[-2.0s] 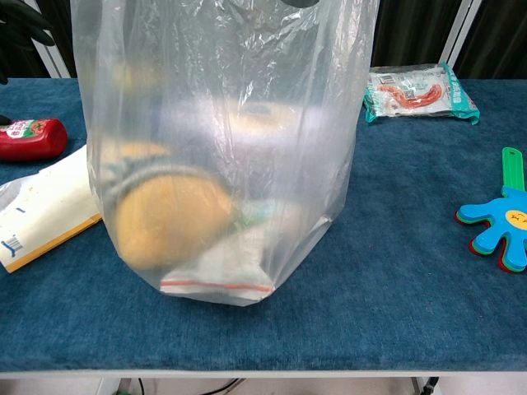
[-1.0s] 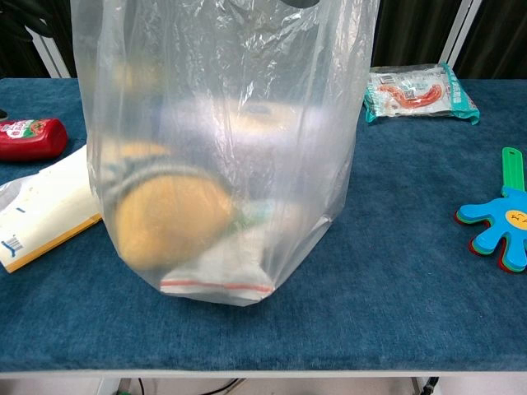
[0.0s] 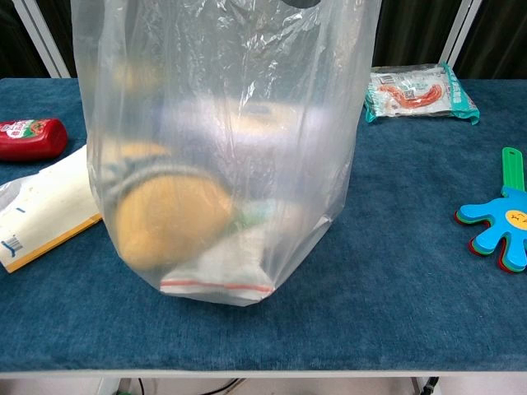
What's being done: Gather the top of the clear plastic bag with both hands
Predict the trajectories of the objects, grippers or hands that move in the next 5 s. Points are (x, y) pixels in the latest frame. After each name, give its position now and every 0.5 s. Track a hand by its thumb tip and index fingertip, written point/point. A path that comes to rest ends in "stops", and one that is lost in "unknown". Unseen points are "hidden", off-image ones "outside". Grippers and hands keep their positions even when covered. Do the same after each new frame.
clear plastic bag with items: (224, 132) (225, 132) (226, 132) (226, 132) (226, 132) (227, 131) (228, 130) (235, 127) stops

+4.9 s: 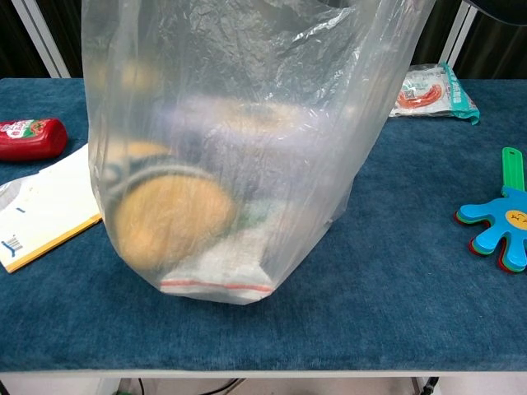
right robot hand: outside outside outside outside (327, 0)/(315, 0) (288, 0)/(275, 0) (258, 0)/(245, 0) outside outside outside outside

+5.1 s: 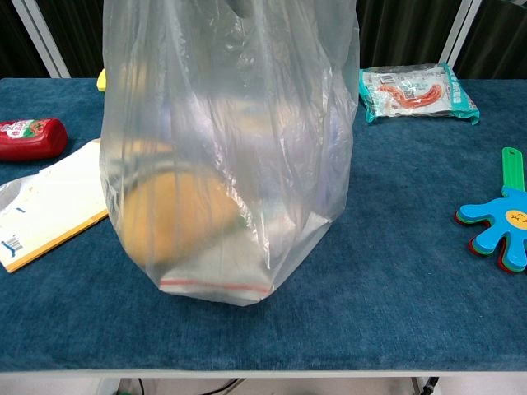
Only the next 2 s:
clear plastic bag with items: (228, 131) (235, 122) (241, 107) (222, 72) (200, 33)

